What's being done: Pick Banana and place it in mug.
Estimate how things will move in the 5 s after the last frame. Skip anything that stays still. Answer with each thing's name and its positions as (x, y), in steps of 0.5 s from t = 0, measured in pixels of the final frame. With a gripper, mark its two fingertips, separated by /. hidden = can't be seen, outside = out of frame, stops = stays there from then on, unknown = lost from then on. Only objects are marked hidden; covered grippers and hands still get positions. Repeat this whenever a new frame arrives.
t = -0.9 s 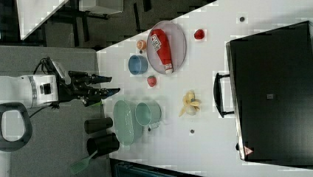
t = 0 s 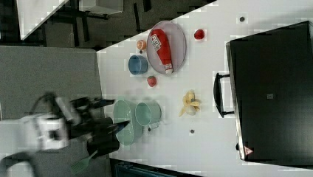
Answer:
yellow peeled toy banana: (190, 104) (190, 104) (190, 104) (191, 105) (187, 107) (174, 108) (160, 109) (142, 116) (125, 123) (123, 122) (136, 116)
black two-finger gripper: (115, 101)/(130, 122) (147, 103)/(159, 114) (180, 105)/(187, 106) (192, 105)/(197, 105) (191, 105)/(195, 105) (176, 106)/(180, 105) (161, 107)/(164, 107) (142, 114)/(146, 114) (124, 121)/(128, 122) (122, 120)/(126, 121) (133, 116)/(136, 117)

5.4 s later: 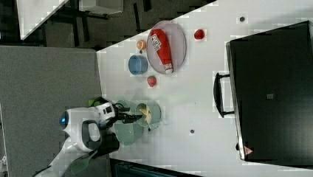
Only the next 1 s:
black two-finger gripper: (139, 116)/(143, 117) (114, 114)/(123, 122) (89, 111)/(103, 127)

